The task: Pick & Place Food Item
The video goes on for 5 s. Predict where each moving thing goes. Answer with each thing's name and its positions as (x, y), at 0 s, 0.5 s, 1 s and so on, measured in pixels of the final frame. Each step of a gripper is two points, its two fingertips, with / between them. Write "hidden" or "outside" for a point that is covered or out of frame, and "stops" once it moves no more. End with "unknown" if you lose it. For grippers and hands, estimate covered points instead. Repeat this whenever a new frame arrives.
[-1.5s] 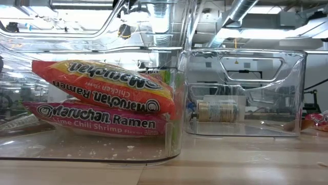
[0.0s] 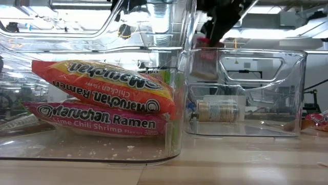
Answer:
red smoked paprika tin: (207, 59) (205, 70) (203, 81) (200, 91) (199, 98) (198, 105) stops
robot's left gripper: outside (148, 0)/outside (148, 0)/outside (148, 0)/outside (148, 0)/outside outside (120, 12)/(121, 3) (53, 22)/(51, 12) (56, 72)/(50, 65) (64, 86)/(50, 74) (71, 103)/(57, 93)
robot's right gripper: (211, 47)/(206, 53) (204, 69)/(199, 72) (202, 81)/(198, 83) (202, 80)/(197, 82) (200, 82)/(197, 83) (209, 25)/(209, 35) outside/(223, 9) outside/(224, 8) outside/(224, 8) outside/(224, 9) outside/(226, 11)

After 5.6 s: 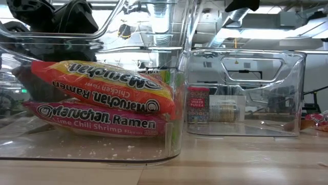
orange taco mix packet: (22, 124) (16, 115) (14, 72) (67, 41) (120, 9) (142, 7) (148, 8) (148, 8) (148, 7) (155, 3) (177, 15)
robot's left gripper: (57, 102)/(53, 99) (43, 91)/(42, 91) (50, 59)/(50, 59) (90, 10)/(90, 9) outside (136, 13)/(136, 13) (138, 17)/(138, 16) (138, 14)/(138, 14) (138, 13)/(138, 13) (138, 18)/(138, 14) (134, 39)/(134, 27)
robot's right gripper: outside/(226, 13) outside/(226, 12) outside/(225, 12) outside outside outside outside outside outside outside outside

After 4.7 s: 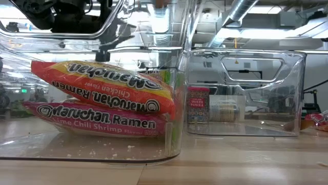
orange taco mix packet: (159, 1) (188, 25) (213, 47) (222, 59) (224, 70) (225, 78) (226, 85) (222, 88) (218, 89) (218, 91) (219, 93)
robot's left gripper: (137, 31)/(137, 23) (135, 39)/(136, 28) (139, 31)/(139, 23) stops
robot's right gripper: outside (201, 6)/(201, 6) (210, 27)/(210, 27) (222, 40)/(222, 40) (218, 49)/(218, 49) (216, 51)/(216, 51) (223, 63)/(223, 63) (216, 67)/(216, 67) (216, 70)/(216, 70) (214, 70)/(214, 70) (218, 77)/(218, 77)

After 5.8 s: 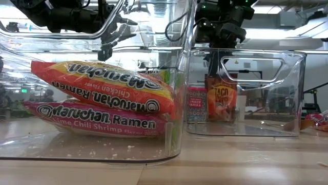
robot's right gripper: (212, 75)/(210, 77) (213, 54)/(212, 58) (254, 37)/(252, 44) (296, 43)/(294, 52) (311, 93)/(309, 98) (304, 98)/(305, 101) (312, 105)/(313, 108) (314, 108)/(315, 110) (323, 112)/(322, 114) (319, 108)/(318, 111) (320, 113)/(319, 114)

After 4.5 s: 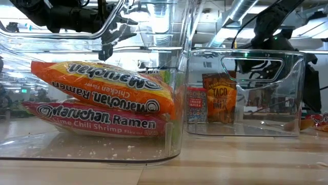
red and white food bag: (319, 122) (319, 122) (319, 122) (318, 114) (316, 110) (315, 120) stops
robot's right gripper: (319, 108)/(318, 111) (320, 113)/(319, 114) (323, 115)/(321, 116) (327, 113)/(327, 113) (316, 90)/(316, 90) (299, 63)/(299, 63) (309, 71)/(309, 72) (302, 97)/(301, 99) (313, 111)/(314, 112) (314, 116)/(315, 118) (319, 113)/(319, 113)

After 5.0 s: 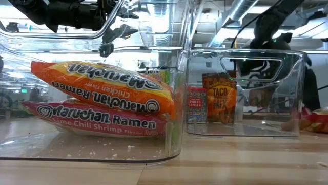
red and white food bag: (314, 120) (311, 100) (277, 51) (231, 22) (201, 16) (198, 14) (201, 9) (208, 2) hidden hidden hidden
robot's left gripper: (140, 25)/(141, 13) (140, 26)/(141, 14) (142, 11)/outside outside (181, 6)/outside outside outside outside outside outside outside
robot's right gripper: (319, 113)/(319, 113) (309, 73)/(309, 73) (278, 32)/(278, 32) (233, 2)/(233, 2) outside outside outside outside outside outside outside

